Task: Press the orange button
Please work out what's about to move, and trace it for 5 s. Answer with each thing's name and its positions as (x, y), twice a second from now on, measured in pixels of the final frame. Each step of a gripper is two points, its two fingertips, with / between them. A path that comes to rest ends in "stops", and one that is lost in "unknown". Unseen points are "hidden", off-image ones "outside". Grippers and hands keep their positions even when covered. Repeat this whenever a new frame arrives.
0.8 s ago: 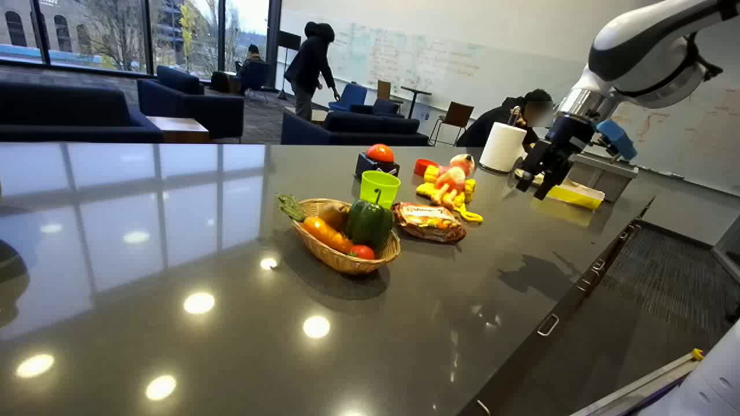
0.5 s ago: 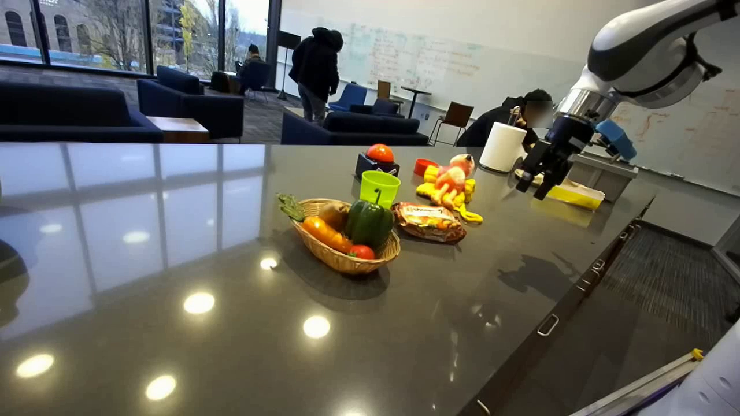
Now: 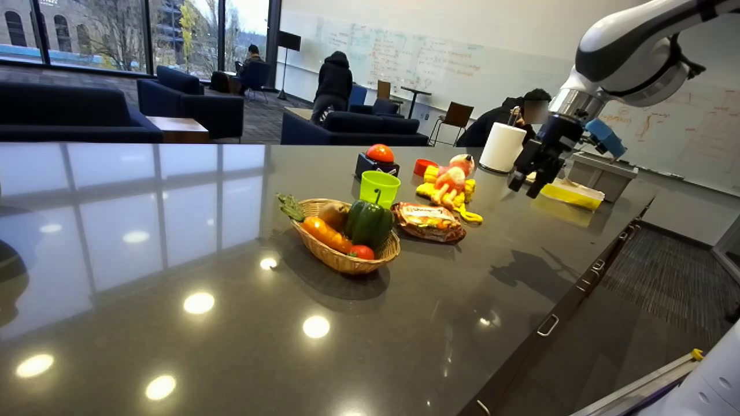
robot gripper: (513, 190)/(531, 196) (474, 175)/(492, 179) (431, 160)/(449, 163) (410, 154)/(422, 156) (392, 148)/(399, 152) (382, 144)/(384, 148) (379, 140)/(381, 146) (376, 140)/(378, 146) (373, 136)/(376, 141) (376, 129)/(379, 135) (380, 128)/(384, 134)

